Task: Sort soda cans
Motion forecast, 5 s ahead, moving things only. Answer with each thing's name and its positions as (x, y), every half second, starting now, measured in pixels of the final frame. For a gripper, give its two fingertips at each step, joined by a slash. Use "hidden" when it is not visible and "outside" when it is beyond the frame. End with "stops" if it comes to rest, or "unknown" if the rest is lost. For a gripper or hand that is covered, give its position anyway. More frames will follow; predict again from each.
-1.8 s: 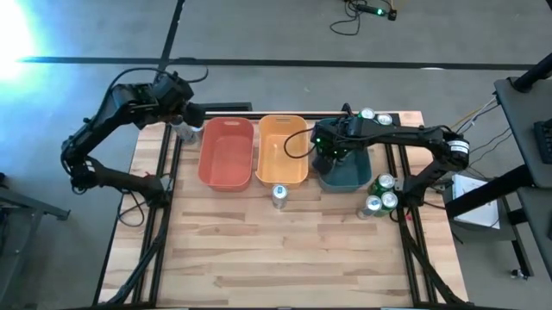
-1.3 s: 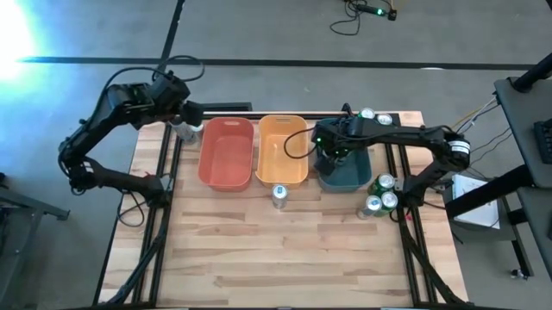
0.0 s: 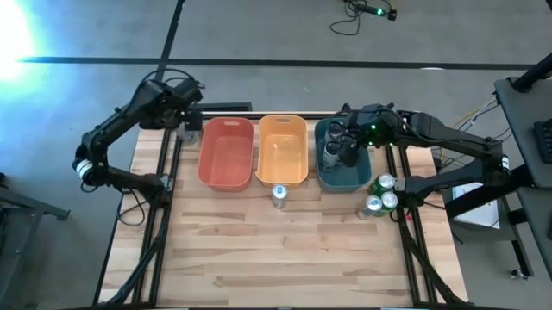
wide silver soda can: (184, 131) (184, 131) (184, 131) (184, 131) (185, 132) (185, 132) (184, 129) (183, 121) (203, 110) (226, 103) (261, 116)
left gripper: (195, 132)/(178, 123) (193, 131)/(177, 125) (192, 131)/(176, 126) (191, 131)/(176, 128) (191, 130)/(176, 130) (191, 130)/(176, 132) (191, 127)/(176, 130) (190, 120)/(177, 122) (206, 113)/(202, 106) (226, 110)/(229, 96) (260, 124)/(264, 109)
right gripper: (341, 158)/(342, 139) (340, 158)/(341, 139) (340, 158)/(341, 139) (340, 158)/(340, 139) (339, 158)/(338, 137) (340, 158)/(338, 135) (349, 154)/(345, 129) (360, 144)/(351, 117) (359, 137)/(344, 110) (352, 132)/(333, 105) (315, 135)/(309, 108)

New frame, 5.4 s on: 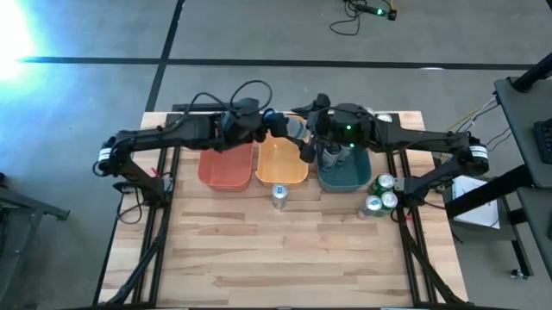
wide silver soda can: (287, 126) (291, 126) (293, 126) (293, 127) (296, 128) (302, 130) (306, 127) (322, 113) (341, 115) (359, 113) (367, 112)
left gripper: (285, 134)/(290, 118) (290, 134)/(293, 118) (292, 135)/(295, 118) (293, 135)/(296, 119) (295, 137)/(300, 122) (299, 138)/(303, 125) (302, 128)/(295, 115) (308, 129)/(297, 109) (342, 140)/(327, 116) (368, 144)/(348, 118) (373, 145)/(357, 119)
right gripper: (289, 138)/(291, 110) (292, 142)/(297, 114) (300, 143)/(304, 117) (304, 143)/(307, 119) (299, 141)/(303, 117) (300, 141)/(303, 119) (298, 138)/(308, 116) (312, 124)/(330, 103) (333, 128)/(351, 104) (349, 127)/(368, 102) (358, 126)/(378, 101)

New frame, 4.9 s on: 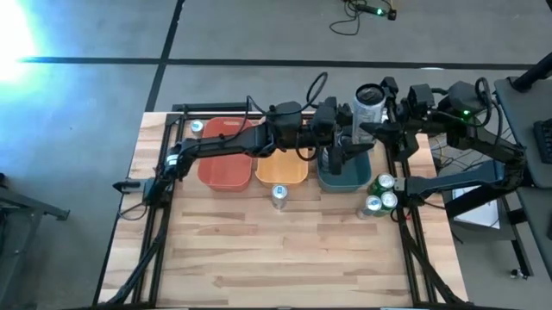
wide silver soda can: (368, 112) (358, 112) (351, 130) (343, 148) (341, 156) (342, 158) (343, 161) stops
left gripper: (373, 145)/(357, 119) (373, 144)/(355, 119) (354, 157)/(347, 126) (343, 167)/(342, 138) (331, 166)/(331, 142) (315, 159)/(316, 137) (300, 151)/(300, 133) (280, 146)/(278, 128) (257, 142)/(251, 124) (243, 141)/(234, 122) (240, 144)/(231, 125)
right gripper: (360, 126)/(379, 101) (348, 127)/(368, 102) (344, 145)/(355, 119) (339, 159)/(344, 136) (338, 164)/(341, 145) (340, 167)/(340, 148) (341, 169)/(340, 151) (341, 171)/(338, 152) (340, 173)/(336, 152) (338, 172)/(333, 151) (337, 167)/(330, 147)

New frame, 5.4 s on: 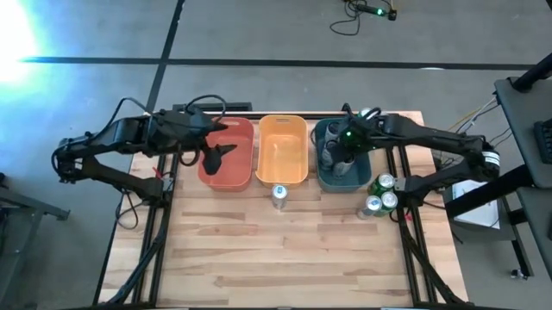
slim silver can: hidden (198, 133) (198, 133) (198, 133) (198, 133) (198, 133) (198, 133) (198, 132) (198, 124) (197, 117) (203, 121)
left gripper: (238, 146)/(229, 127) (214, 133)/(200, 122) (205, 134)/(189, 128) (207, 131)/(189, 131) (208, 130)/(189, 133) (207, 131)/(190, 135) (205, 131)/(191, 136) (204, 130)/(192, 133) (201, 126)/(195, 122) (198, 122)/(197, 112) (203, 128)/(207, 116)
right gripper: (336, 164)/(328, 145) (329, 150)/(325, 134) (324, 153)/(321, 137) (325, 158)/(321, 141) (325, 160)/(321, 143) (327, 161)/(321, 146) (329, 162)/(322, 149) (326, 165)/(319, 152) (308, 173)/(303, 157) (289, 182)/(288, 163) (274, 186)/(274, 166)

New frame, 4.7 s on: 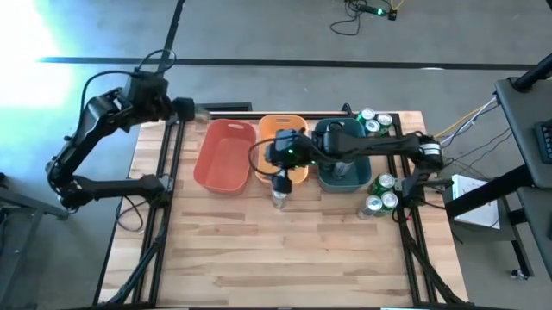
slim silver can: (197, 114) (208, 126) (219, 134) (223, 139) stops
left gripper: (197, 121)/(198, 108) (206, 133)/(212, 121) (216, 139)/(225, 131) (218, 142)/(230, 136) (215, 143)/(232, 135) (210, 145)/(226, 134) (201, 160)/(206, 147) (198, 169)/(199, 156) (201, 171)/(202, 162) stops
right gripper: (282, 186)/(281, 165) (268, 187)/(269, 167) (264, 186)/(266, 166) (266, 187)/(268, 168) (268, 192)/(270, 174) (270, 195)/(272, 177) (271, 196)/(273, 179) (273, 196)/(275, 180) (275, 195)/(277, 178) (278, 196)/(279, 179) (281, 203)/(283, 183)

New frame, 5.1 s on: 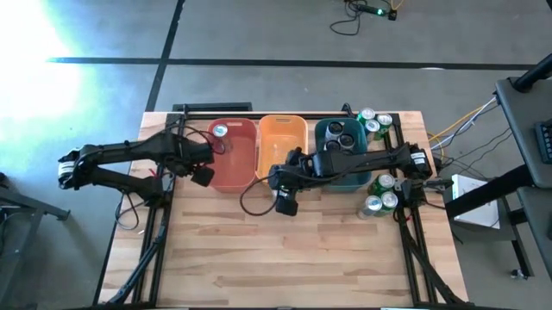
slim silver can: (279, 196) hidden hidden hidden hidden hidden hidden (242, 154) (241, 161) (242, 152) (243, 149)
left gripper: (204, 171)/(205, 164) (199, 156)/(199, 148) (199, 157)/(199, 149) (204, 158)/(204, 150) (209, 158)/(209, 151) (206, 158)/(204, 149) (204, 157)/(198, 147) stops
right gripper: (282, 204)/(284, 183) (280, 208)/(283, 186) (279, 206)/(282, 186) (279, 203)/(282, 189) (279, 203)/(282, 189) (267, 190)/(270, 176) (255, 176)/(257, 162) (243, 163)/(245, 148) (240, 168)/(242, 154) (241, 159)/(244, 146) (242, 156)/(245, 142)

